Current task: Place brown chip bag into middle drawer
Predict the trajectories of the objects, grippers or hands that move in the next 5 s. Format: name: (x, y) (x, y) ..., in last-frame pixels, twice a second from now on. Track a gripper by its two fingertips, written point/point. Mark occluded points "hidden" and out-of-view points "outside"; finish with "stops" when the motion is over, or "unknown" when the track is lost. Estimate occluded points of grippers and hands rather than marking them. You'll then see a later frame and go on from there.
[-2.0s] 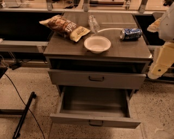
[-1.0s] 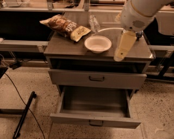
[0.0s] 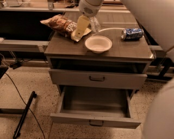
brown chip bag: (65, 28) (65, 28) (65, 28) (65, 28) (65, 28) (65, 28) (65, 28) (65, 27) (66, 26) (63, 17) (62, 11)
robot gripper: (77, 39)/(80, 10) (66, 35)/(71, 9) (56, 36)/(63, 12) (54, 39)/(61, 16) (54, 40)/(61, 17) (56, 38)/(63, 16) (61, 35)/(67, 15) (65, 32)/(67, 22) (66, 29)/(67, 24) (69, 18)/(69, 12) (69, 7)/(70, 2)

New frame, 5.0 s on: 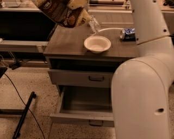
brown chip bag: (62, 11) (78, 12) (103, 21) (111, 42) (109, 49) (107, 57) (104, 73) (102, 79) (100, 86) (96, 95) (92, 104)
robot gripper: (69, 7)/(70, 2) (87, 8)/(87, 3) (111, 19)/(111, 11) (119, 39)/(118, 30) (116, 46)/(116, 37) (115, 55)/(114, 46) (113, 71)/(111, 65) (111, 76)/(109, 69) (107, 84)/(106, 78) (103, 94)/(102, 87) (99, 103)/(98, 97)

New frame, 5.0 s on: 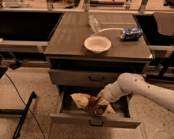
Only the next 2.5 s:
brown chip bag: (92, 104) (94, 103) (96, 102) (95, 104) (93, 106) (92, 108)
robot gripper: (99, 103)/(98, 97) (100, 103)/(100, 97) (102, 102)/(101, 97) (102, 104)/(102, 94) (102, 106)/(104, 91) (101, 107)/(104, 89)

